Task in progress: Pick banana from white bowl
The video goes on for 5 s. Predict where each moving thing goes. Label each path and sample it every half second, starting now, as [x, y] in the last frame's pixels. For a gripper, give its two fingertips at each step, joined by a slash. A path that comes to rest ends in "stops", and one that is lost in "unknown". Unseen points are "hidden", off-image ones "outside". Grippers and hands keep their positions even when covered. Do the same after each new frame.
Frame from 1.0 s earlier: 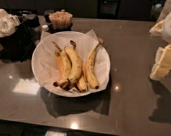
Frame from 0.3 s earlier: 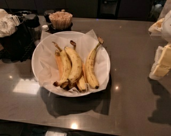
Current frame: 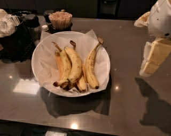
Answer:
robot gripper: [143, 74]/[135, 24] [125, 70]/[112, 20] [109, 70]/[93, 24] [106, 69]/[93, 24] [101, 67]/[96, 27] [93, 58]/[92, 24] [84, 56]/[86, 26] [75, 57]/[79, 29] [64, 60]/[71, 38] [64, 67]/[71, 48] [65, 69]/[71, 52]

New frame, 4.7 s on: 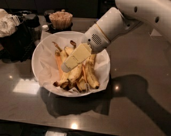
yellow banana: [75, 65] [75, 65] [74, 63] [73, 61] [73, 62] [73, 63] [73, 65] [74, 63] [80, 56] [99, 48] [111, 46]
white bowl with paper liner: [71, 64] [71, 64] [70, 63] [69, 62] [69, 62] [69, 63] [68, 64] stops
curved yellow banana: [91, 66] [91, 66] [89, 64] [88, 63] [88, 63] [87, 62] [86, 61] stops
slender yellow banana: [65, 66] [65, 66] [64, 65] [64, 64] [64, 65] [65, 69] [66, 73] stops
orange-tinted banana: [60, 68] [60, 68] [59, 68] [58, 69] [58, 69] [57, 73] [57, 77] stops
spotted yellow banana: [78, 70] [78, 70] [77, 68] [76, 66] [76, 66] [77, 67] [77, 69] stops
robot gripper: [65, 69]/[71, 52] [65, 68]/[71, 52] [60, 68]/[68, 52] [55, 68]/[65, 51] [55, 68]/[66, 52] [58, 66]/[65, 55] [60, 65]/[65, 56] [63, 60]/[67, 52] [69, 47]/[74, 39] [92, 36]/[95, 27] [104, 32]/[108, 18]

